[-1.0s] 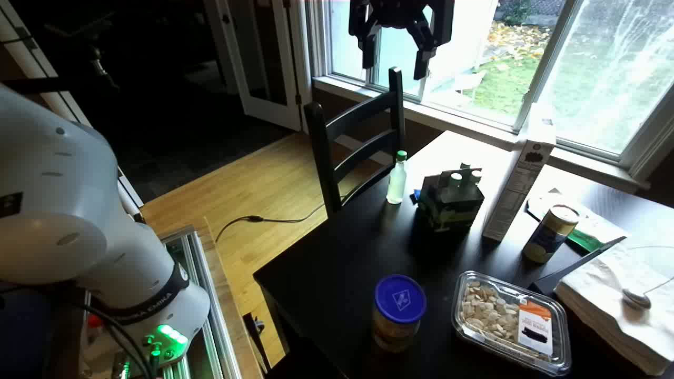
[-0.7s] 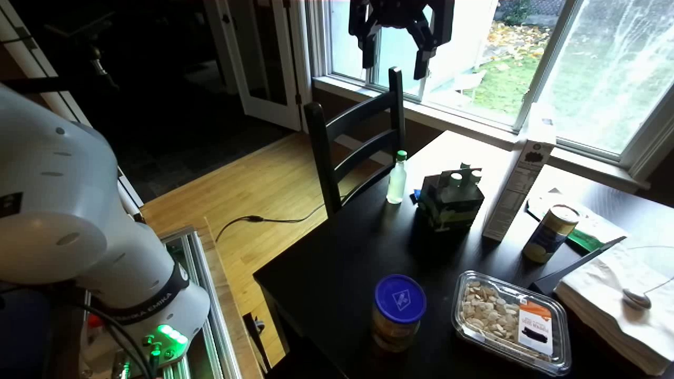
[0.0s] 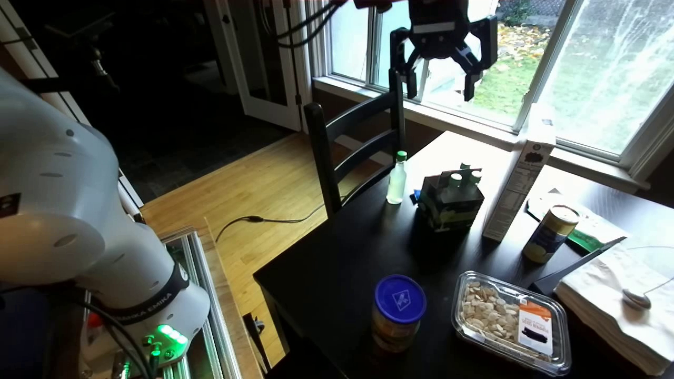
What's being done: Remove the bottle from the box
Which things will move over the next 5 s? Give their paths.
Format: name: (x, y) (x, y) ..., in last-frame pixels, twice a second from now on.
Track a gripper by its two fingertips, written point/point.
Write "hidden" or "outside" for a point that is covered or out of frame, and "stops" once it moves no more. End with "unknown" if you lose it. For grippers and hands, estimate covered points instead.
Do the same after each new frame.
clear bottle with green cap: (450, 201) (450, 201) (450, 201) (450, 201) (450, 201) (450, 201) (450, 201) (450, 201) (450, 201) (451, 199) (460, 187)
gripper: (469, 98)/(416, 97) (497, 132)/(447, 133) (477, 149)/(434, 147) (475, 151)/(433, 150) (476, 157)/(434, 154) (466, 176)/(443, 173) (465, 181)/(448, 179) (469, 179)/(448, 176) (467, 180)/(446, 178) (462, 182)/(450, 180) (474, 164)/(461, 163)

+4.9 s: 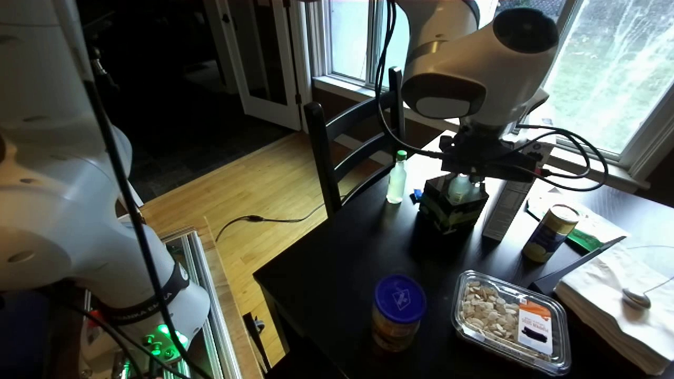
clear bottle with green cap: (459, 189) (464, 170) (445, 156) (421, 155) (410, 168) (406, 178) (404, 184) (402, 190) stops
gripper: (472, 168)/(459, 166) (482, 141)/(468, 139) (460, 123)/(446, 123) (430, 130)/(417, 129) (418, 141)/(406, 140) (416, 157)/(405, 156) (413, 164)/(402, 163) (412, 169)/(401, 168) (417, 169)/(397, 167) (429, 167)/(394, 165) (429, 162)/(392, 160)

